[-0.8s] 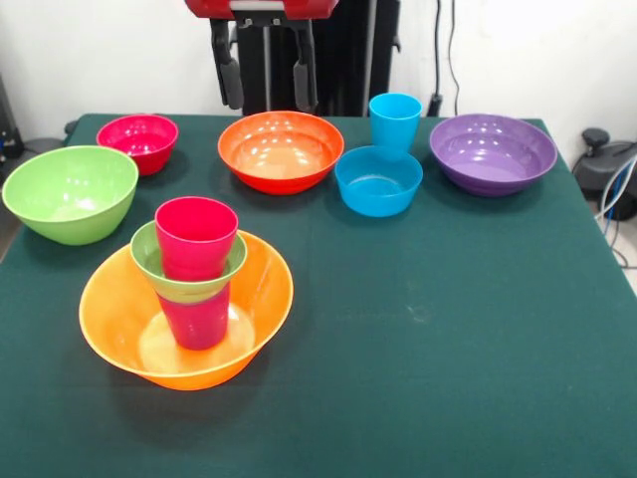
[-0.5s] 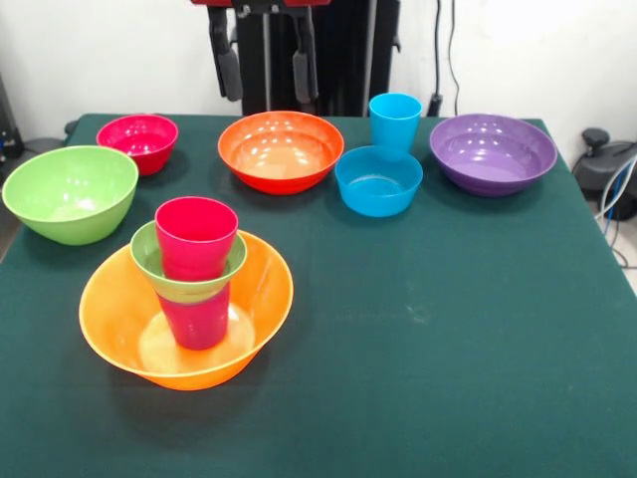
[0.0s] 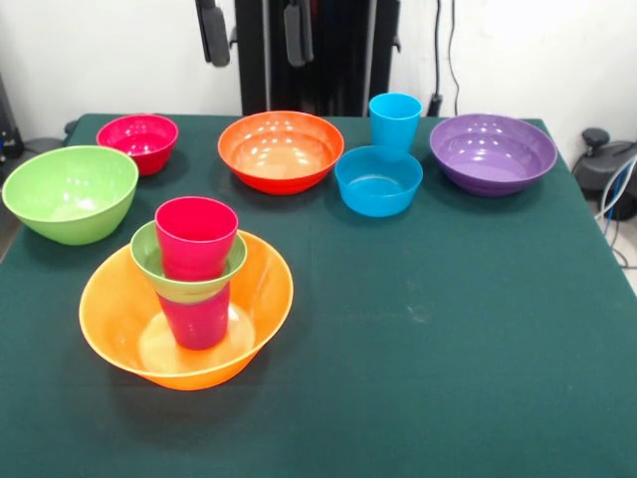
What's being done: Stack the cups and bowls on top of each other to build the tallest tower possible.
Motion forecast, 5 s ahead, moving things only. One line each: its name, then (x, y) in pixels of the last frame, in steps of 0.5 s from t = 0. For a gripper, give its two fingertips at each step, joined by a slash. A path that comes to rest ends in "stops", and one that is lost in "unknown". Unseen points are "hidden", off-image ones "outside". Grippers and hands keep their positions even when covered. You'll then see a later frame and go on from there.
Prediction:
gripper: (293, 66)/(233, 66) (269, 42)/(216, 43) (257, 63)/(213, 62) (256, 101)/(218, 99) (263, 123)/(231, 121) (260, 120)/(231, 118) (226, 105)/(198, 101) (189, 81)/(162, 74) (196, 92)/(168, 86) (227, 116)/(198, 113) (219, 130)/(190, 127)

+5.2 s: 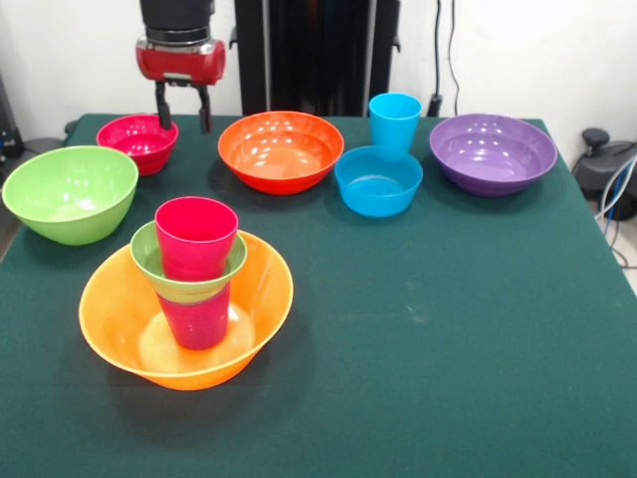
gripper: (207, 132)/(178, 130) (187, 130)/(159, 126) (184, 143)/(156, 139) (190, 152)/(163, 149) (191, 152)/(163, 149) (180, 149)/(173, 148) (176, 149)/(176, 149) (175, 148)/(175, 148) (178, 146)/(150, 142) (173, 145)/(144, 141) (178, 147)/(149, 143)

